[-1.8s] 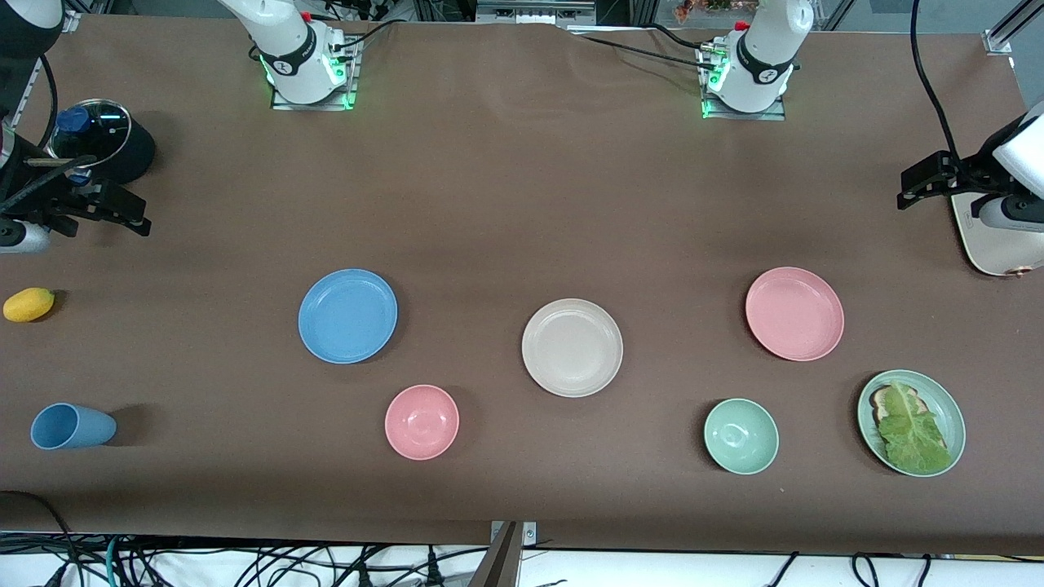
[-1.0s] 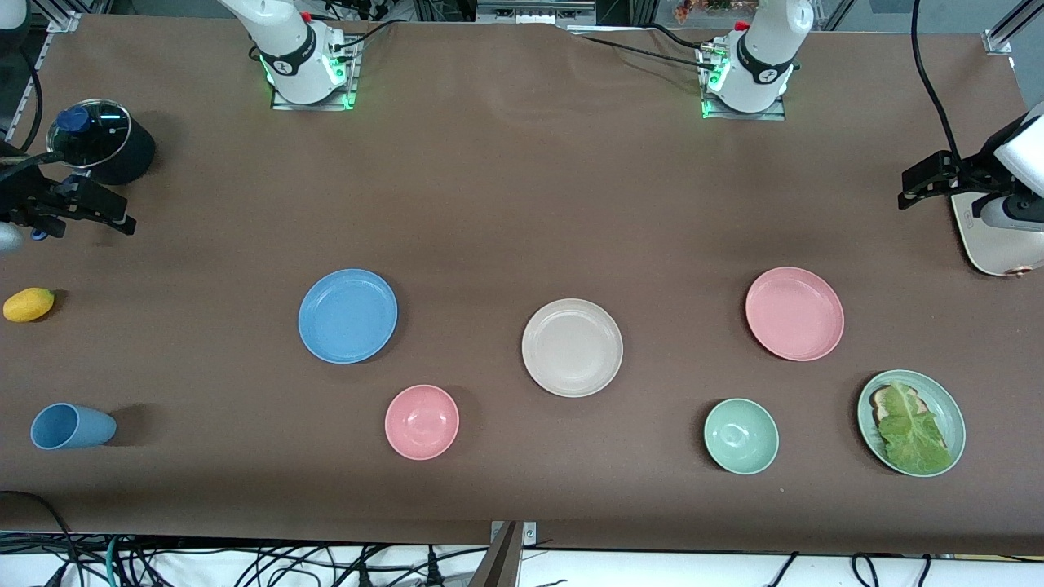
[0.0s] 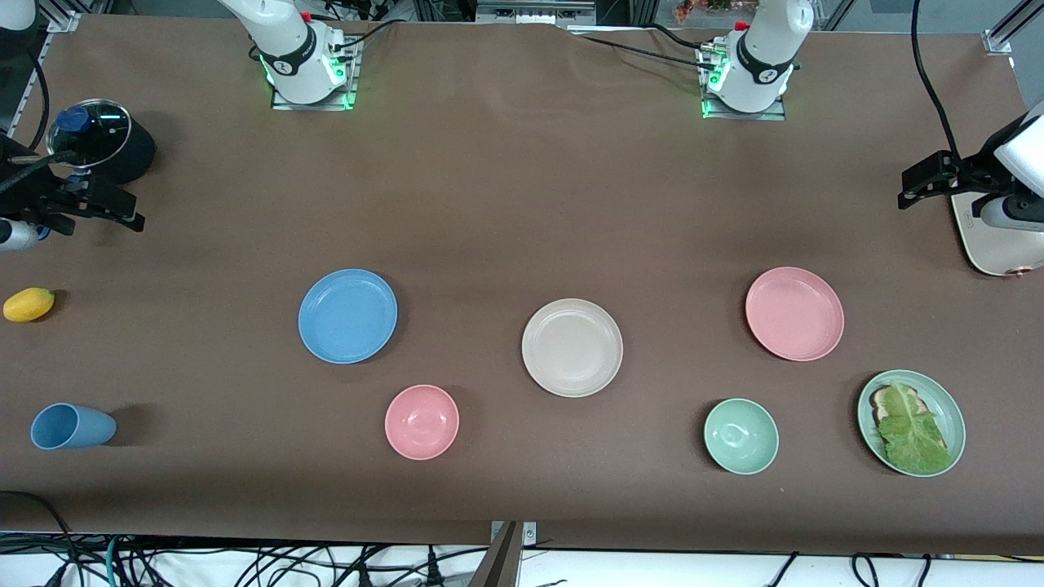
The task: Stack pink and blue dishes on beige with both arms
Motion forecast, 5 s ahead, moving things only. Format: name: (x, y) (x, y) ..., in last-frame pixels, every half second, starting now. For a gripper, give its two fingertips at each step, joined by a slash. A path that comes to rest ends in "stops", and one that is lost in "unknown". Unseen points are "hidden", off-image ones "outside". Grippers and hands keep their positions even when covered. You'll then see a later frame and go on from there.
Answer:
robot's left gripper: (902, 202)/(971, 209) (902, 202)/(971, 209) (902, 202)/(971, 209) (902, 202)/(971, 209) (902, 202)/(971, 209) (902, 202)/(970, 209) (901, 203)/(970, 210) (901, 203)/(969, 210) (898, 207)/(965, 214) (889, 228)/(951, 233) (876, 265)/(929, 267)

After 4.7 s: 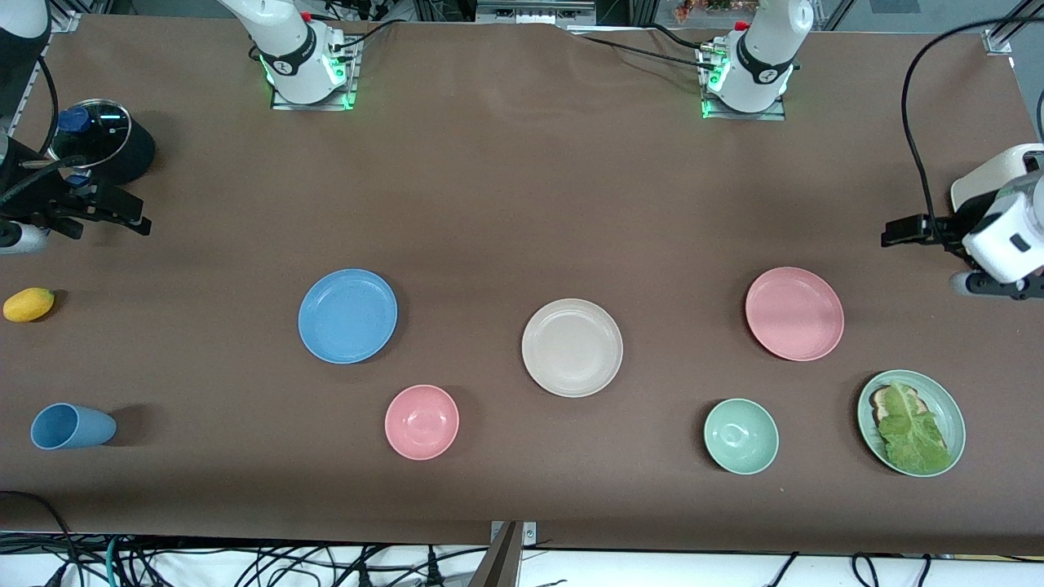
pink plate: (794, 313) (794, 313) (794, 313) (794, 313) (794, 313) (791, 314) (774, 318) (756, 323) (707, 328) (638, 326) (596, 341)
robot's left gripper: (886, 239)/(944, 243) (865, 276)/(916, 278) (866, 313)/(912, 311) (846, 319)/(888, 318) (824, 317)/(863, 314) (830, 317)/(842, 316) (836, 316)/(840, 316) (814, 312)/(816, 312) (752, 312)/(755, 311) (670, 304)/(673, 303) (632, 326)/(635, 326)
robot's right gripper: (84, 233)/(146, 230) (88, 232)/(149, 228) (90, 235)/(151, 232) (99, 244)/(158, 241) (109, 252)/(168, 249) (160, 281)/(215, 279) (239, 325)/(290, 323) (256, 341)/(304, 339) (260, 342)/(306, 341) (266, 339)/(310, 339) (280, 329)/(322, 330)

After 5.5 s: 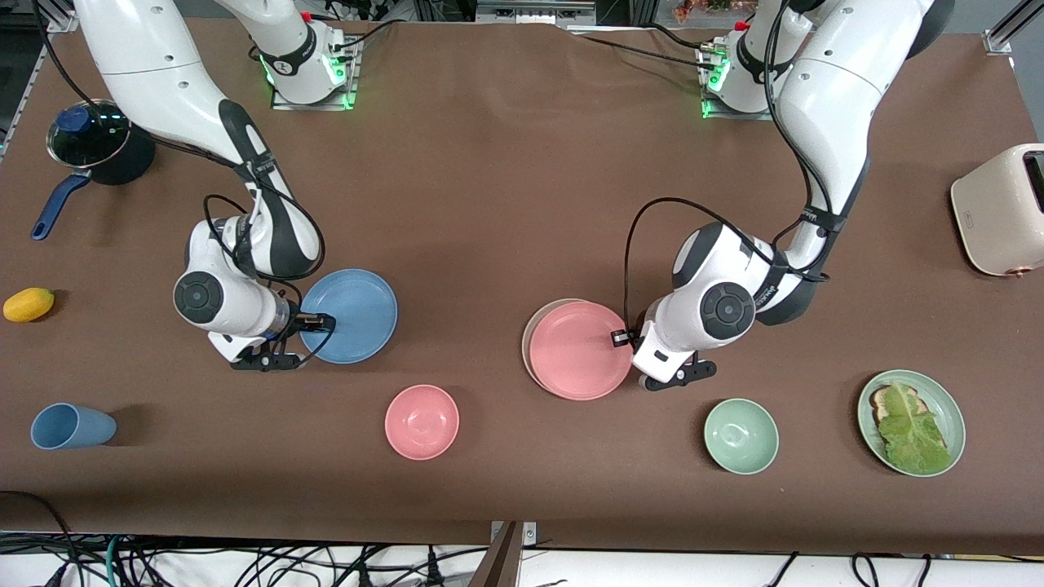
blue plate: (347, 316) (354, 323) (352, 336) (359, 343) (427, 338) (519, 340) (561, 353) (573, 351) stops
robot's left gripper: (626, 336)/(634, 334) (633, 350)/(670, 340) (716, 351)/(761, 343) (803, 337)/(850, 337) (840, 310)/(894, 312) (852, 272)/(915, 272) (884, 229)/(946, 223) (891, 203)/(955, 199) (894, 194)/(959, 193) (901, 195)/(967, 193) (901, 197)/(967, 196)
robot's right gripper: (293, 327)/(326, 327) (305, 329)/(313, 329) (303, 334)/(306, 334) (293, 345)/(295, 344) (369, 331)/(371, 331) (475, 322)/(478, 323) (518, 334)/(520, 335) (530, 329)/(532, 330) (529, 330)/(531, 331) (512, 330)/(534, 338) (441, 329)/(485, 342)

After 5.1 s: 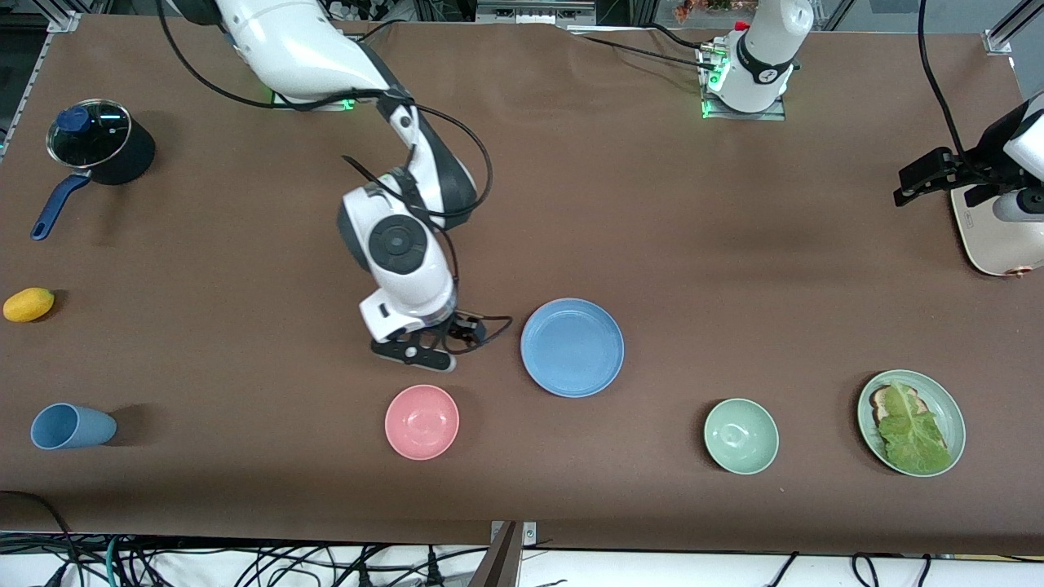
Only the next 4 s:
robot's right gripper: (423, 330)/(469, 342) (315, 307)/(372, 315) (219, 247)/(277, 255) (172, 205)/(231, 211) (131, 203)/(193, 207) (113, 211)/(175, 217) stops

